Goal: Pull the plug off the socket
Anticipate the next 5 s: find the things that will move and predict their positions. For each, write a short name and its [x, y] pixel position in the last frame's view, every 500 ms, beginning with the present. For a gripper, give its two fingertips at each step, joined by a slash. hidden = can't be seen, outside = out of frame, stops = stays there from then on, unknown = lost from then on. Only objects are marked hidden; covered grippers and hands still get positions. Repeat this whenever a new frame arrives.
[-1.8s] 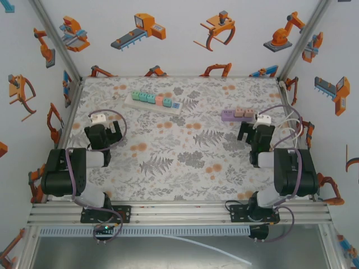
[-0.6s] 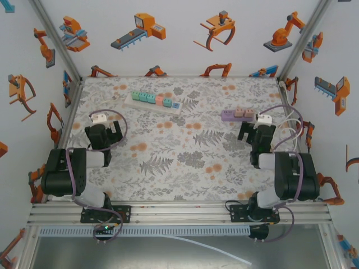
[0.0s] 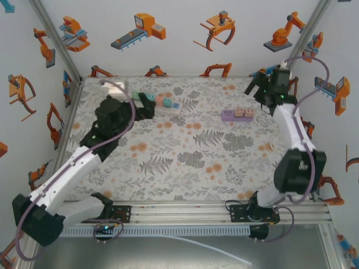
purple power strip: [238, 116] [238, 116] [232, 125] [213, 144] stops
pink cube plug: [249, 113] [249, 113] [243, 120] [224, 141] [223, 141] stops
pink cube plug: [239, 112] [239, 112] [233, 121] [213, 141] [212, 141] stops
robot's left gripper: [130, 94]/[151, 95] [181, 116]/[198, 125] [179, 116]/[197, 123] [168, 121]/[187, 121] [183, 127]/[197, 126] [192, 132]/[202, 131] [194, 136]/[203, 135] [194, 135]/[201, 135] [194, 136]/[201, 136] [194, 135]/[201, 135] [193, 132]/[200, 132]
robot's right gripper: [254, 82]/[270, 93] [252, 94]/[265, 104] [244, 111]/[253, 117] [232, 132]/[238, 141] [233, 105]/[247, 111] [217, 127]/[224, 111] [216, 142]/[219, 129] [214, 141]/[215, 133] stops

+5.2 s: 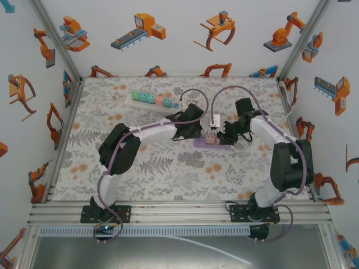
pink cube plug: [221, 139] [220, 141] [217, 142] [218, 142] [217, 139] [217, 139] [218, 140] [220, 132] [223, 124] [223, 127] [218, 146]
pink cube plug: [210, 138] [210, 141] [205, 143] [206, 143] [206, 139] [206, 139] [208, 138] [207, 140] stops
robot's left gripper: [194, 129]/[200, 129] [197, 130]/[205, 131] [198, 131]/[204, 132] [180, 131]/[191, 131] [185, 142]/[195, 143] [188, 133]/[198, 132] [191, 132]/[199, 131] [191, 128]/[198, 128] [189, 127]/[198, 127] [178, 128]/[195, 128] [169, 125]/[185, 130]
robot's right gripper: [214, 140]/[214, 134] [213, 142]/[213, 136] [209, 140]/[210, 135] [211, 141]/[212, 135] [210, 140]/[210, 134] [210, 140]/[210, 134] [210, 140]/[211, 134] [208, 136]/[210, 130] [212, 132]/[214, 127] [236, 112]/[241, 113] [223, 147]/[227, 150]

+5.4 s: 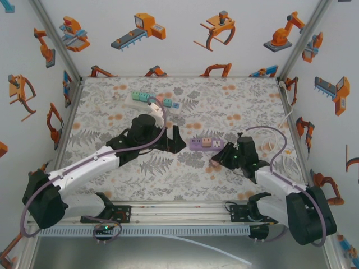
pink cube plug: [206, 142] [206, 142] [206, 142] [206, 142] [206, 142] [207, 142] [208, 143] [205, 138] [209, 124] [207, 141] [205, 157]
robot's left gripper: [169, 131]/[185, 136] [171, 129]/[188, 134] [172, 124]/[190, 126] [174, 128]/[192, 124] [184, 135]/[196, 130] [189, 138]/[198, 136] [190, 140]/[198, 137] [190, 140]/[199, 138] [187, 139]/[201, 136] [171, 120]/[189, 120] [152, 129]/[170, 135]
robot's right gripper: [218, 150]/[222, 153] [221, 148]/[231, 154] [217, 128]/[231, 122] [202, 137]/[204, 126] [199, 143]/[199, 135] [199, 144]/[199, 138] [200, 146]/[200, 140] [199, 138]/[200, 132] [207, 119]/[211, 115] [228, 112]/[232, 112] [209, 145]/[212, 146]

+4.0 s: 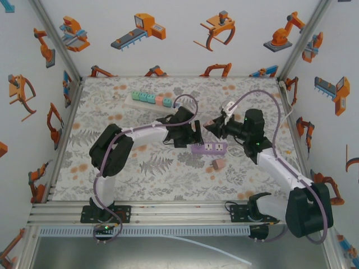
white power strip: [153, 104] [153, 104] [153, 104] [153, 104] [153, 104] [153, 104] [153, 104] [153, 104] [153, 104] [156, 115] [160, 128]
pink cube plug: [209, 124] [207, 141] [205, 157] [201, 165] stops
teal cube plug: [167, 102] [167, 102] [167, 102] [167, 102] [167, 102] [167, 102] [167, 102] [167, 102] [167, 102] [170, 111] [174, 122]
salmon cube plug: [159, 100] [159, 100] [159, 100] [159, 100] [159, 100] [159, 100] [159, 100] [159, 100] [159, 100] [161, 110] [165, 123]
robot's left gripper: [187, 139]/[201, 136] [171, 120]/[189, 120] [152, 128]/[170, 134] [151, 140]/[169, 146] [148, 140]/[167, 145] [147, 138]/[166, 142] [118, 133]/[139, 131] [112, 138]/[133, 133] stops
robot's right gripper: [206, 120]/[210, 115] [227, 111]/[232, 111] [209, 144]/[213, 145] [202, 155]/[206, 156] [201, 153]/[205, 154] [204, 144]/[213, 145] [182, 116]/[195, 102] [166, 100]/[173, 86] [167, 112]/[173, 99] [169, 114]/[172, 103] [181, 136]/[179, 124]

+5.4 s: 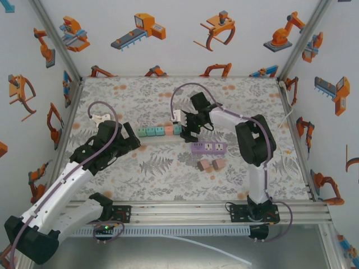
teal cube plug: [177, 129] [177, 130] [178, 130] [178, 130] [178, 130] [178, 129] [178, 127] [178, 124] [178, 120] [185, 114] [191, 138]
robot's left gripper: [114, 141]/[133, 133] [116, 139]/[134, 129] [116, 137]/[130, 127] [119, 138]/[131, 130] [122, 138]/[133, 131] [125, 139]/[135, 133] [126, 138]/[135, 132] [126, 131]/[133, 127] [126, 129]/[133, 125] [120, 135]/[133, 128] [113, 120]/[131, 114]
robot's right gripper: [179, 138]/[179, 125] [174, 116]/[182, 102] [180, 99]/[194, 99] [177, 110]/[191, 116] [183, 116]/[190, 128] [184, 122]/[187, 129] [186, 125]/[187, 131] [186, 126]/[188, 132] [187, 116]/[188, 122] [191, 104]/[195, 108] [192, 129]/[196, 130]

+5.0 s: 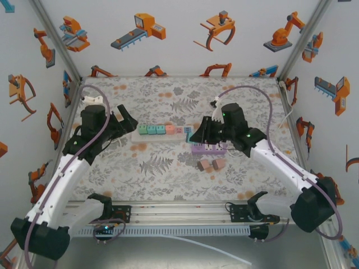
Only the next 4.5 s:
teal cube plug: [191, 138] [181, 158] [181, 163] [185, 163] stops
robot's left gripper: [113, 120]/[131, 114] [124, 126]/[141, 124] [124, 129]/[141, 127] [123, 129]/[141, 127] [118, 130]/[137, 125] [119, 132]/[135, 124] [121, 134]/[135, 125] [125, 135]/[134, 130] [128, 135]/[133, 131] [127, 133]/[132, 130]
robot's right gripper: [192, 129]/[197, 130] [177, 150]/[182, 151] [177, 156]/[182, 156] [180, 155]/[188, 154] [184, 134]/[192, 129] [173, 133]/[177, 119] [161, 130]/[162, 117] [162, 131]/[162, 125] stops

